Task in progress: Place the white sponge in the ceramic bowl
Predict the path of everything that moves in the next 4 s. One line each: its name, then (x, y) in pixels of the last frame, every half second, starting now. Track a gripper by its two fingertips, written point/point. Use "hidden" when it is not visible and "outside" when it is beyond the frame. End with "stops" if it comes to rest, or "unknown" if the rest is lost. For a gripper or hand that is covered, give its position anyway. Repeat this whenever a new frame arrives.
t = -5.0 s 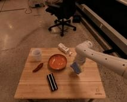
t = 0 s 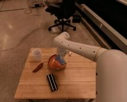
blue and white sponge: (61, 60) (60, 59) (60, 59) (59, 58) (59, 57) (58, 57) (58, 57) (58, 58) (58, 58)
robot's right gripper: (63, 60)/(59, 57) (62, 60)/(59, 57) (62, 60)/(58, 58) (62, 59)/(58, 55) (63, 59)/(55, 53) (62, 59)/(55, 53) (61, 59)/(56, 55) (61, 59)/(56, 55) (62, 60)/(54, 54)

